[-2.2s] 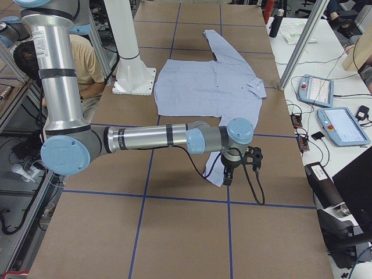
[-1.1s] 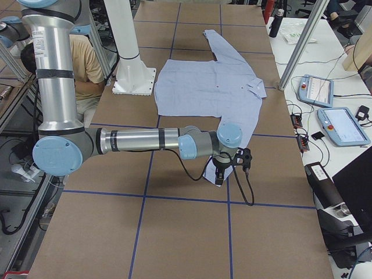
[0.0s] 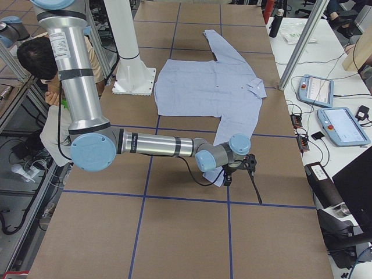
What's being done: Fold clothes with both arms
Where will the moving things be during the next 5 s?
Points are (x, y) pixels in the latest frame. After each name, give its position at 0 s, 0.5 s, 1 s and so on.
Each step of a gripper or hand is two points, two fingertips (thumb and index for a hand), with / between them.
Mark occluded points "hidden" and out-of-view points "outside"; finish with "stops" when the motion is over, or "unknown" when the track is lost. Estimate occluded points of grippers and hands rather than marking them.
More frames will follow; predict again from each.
human hand on the left: (48, 95)/(51, 103) (50, 94)/(53, 103) (51, 94)/(56, 102) stops
robot's right gripper: (225, 166)/(225, 182) (224, 170)/(223, 185) (223, 172)/(222, 186) (225, 174)/(223, 188) (224, 176)/(222, 189) (222, 178)/(220, 191) (222, 179)/(221, 189) (222, 178)/(221, 187) (221, 180)/(220, 187) (221, 183)/(221, 184) (225, 173)/(225, 174)

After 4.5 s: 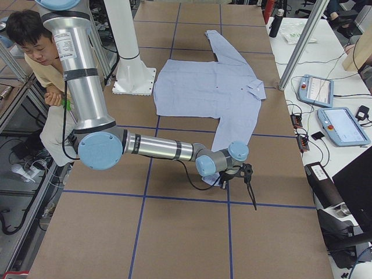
light blue long-sleeved shirt: (215, 96) (215, 95) (214, 93) (213, 90) (211, 88) stops
human hand on the left: (51, 94)/(57, 102) (51, 94)/(57, 102) (50, 94)/(56, 102) (46, 94)/(48, 102) (42, 95)/(41, 102) (43, 97)/(43, 104) (43, 99)/(44, 106) (41, 98)/(39, 105) (42, 94)/(42, 101) (47, 91)/(49, 98) (53, 94)/(54, 102)
human hand on the right: (52, 94)/(46, 98) (52, 94)/(46, 98) (52, 94)/(46, 98) (47, 94)/(42, 101) (43, 94)/(39, 103) (44, 95)/(40, 103) (45, 96)/(40, 103) (44, 97)/(36, 103) (47, 99)/(40, 105) (51, 99)/(47, 106) (54, 98)/(50, 105)
robot's left gripper: outside outside outside outside outside outside outside outside outside outside/(219, 3) (222, 15)/(220, 19)
robot's right gripper: (221, 183)/(221, 184) (226, 171)/(226, 172) (234, 139)/(234, 140) (237, 102)/(237, 102) (239, 77)/(238, 78) (233, 64)/(233, 65) (231, 61)/(231, 61) (231, 60)/(231, 61) (233, 58)/(232, 63) (236, 55)/(232, 65) (236, 63)/(232, 74)

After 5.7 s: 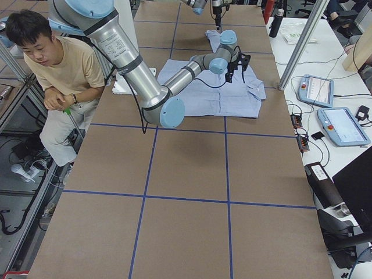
robot's left gripper: (219, 28)/(218, 31) (218, 29)/(217, 31) (216, 29)/(215, 32) (214, 31)/(214, 33) (214, 31)/(213, 33) (213, 32)/(213, 32) (210, 31)/(210, 31) (218, 30)/(218, 30) (228, 41)/(228, 41) (231, 58)/(231, 58) (230, 73)/(230, 73)
robot's right gripper: (235, 70)/(230, 82) (236, 71)/(231, 83) (236, 70)/(231, 82) (236, 70)/(231, 82) (236, 70)/(231, 82) (236, 70)/(231, 82) (234, 73)/(229, 85) (237, 91)/(233, 105) (241, 116)/(239, 131) (241, 130)/(240, 146) (240, 134)/(238, 149)

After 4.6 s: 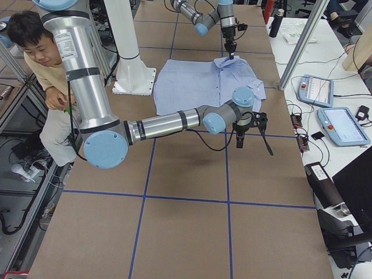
robot's left gripper: (231, 60)/(231, 60) (229, 74)/(229, 74) (226, 79)/(226, 79) (228, 82)/(228, 82) (228, 85)/(228, 85) (228, 85)/(229, 85) (229, 85)/(233, 86) (222, 77)/(227, 77) (218, 60)/(221, 58) (219, 50)/(222, 48) (218, 46)/(220, 44)
robot's right gripper: (241, 130)/(240, 146) (240, 134)/(238, 150) (239, 134)/(238, 150) (239, 135)/(238, 150) (238, 137)/(237, 152) (238, 138)/(236, 153) (233, 134)/(231, 150) (218, 119)/(213, 134) (200, 101)/(192, 114) (179, 97)/(169, 108) (164, 105)/(155, 114)

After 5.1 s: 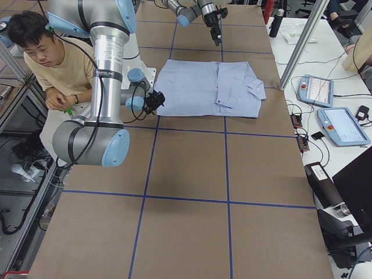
robot's left gripper: (218, 46)/(220, 43) (217, 45)/(219, 42) (216, 45)/(219, 42) (216, 44)/(218, 41) (216, 43)/(218, 40) (216, 43)/(218, 40) (210, 38)/(212, 35) (194, 39)/(197, 37) (179, 49)/(181, 49) (172, 53)/(174, 56) (169, 57)/(171, 60)
robot's right gripper: (163, 106)/(154, 114) (162, 108)/(154, 115) (162, 108)/(154, 115) (162, 109)/(155, 116) stops

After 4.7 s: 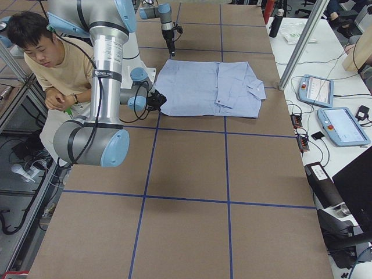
light blue long-sleeved shirt: (209, 89) (209, 89) (209, 89) (209, 89) (209, 89) (209, 89) (207, 87) (205, 85) (205, 83) (211, 84) (217, 85)
robot's left gripper: (171, 55)/(173, 57) (168, 58)/(170, 61) (167, 61)/(169, 63) (167, 61)/(169, 63) (167, 61)/(168, 63) (168, 61)/(168, 61) (167, 59)/(167, 59) (165, 50)/(165, 50) (164, 43)/(164, 43) (176, 41)/(176, 41) (192, 40)/(192, 40)
robot's right gripper: (160, 110)/(160, 110) (160, 110)/(160, 110) (160, 110)/(160, 110) (160, 110)/(160, 110) (160, 110)/(160, 110) (160, 111)/(160, 111) (161, 109)/(160, 109) (161, 106)/(161, 106) (169, 102)/(169, 102) (180, 92)/(180, 92) (194, 91)/(194, 91)

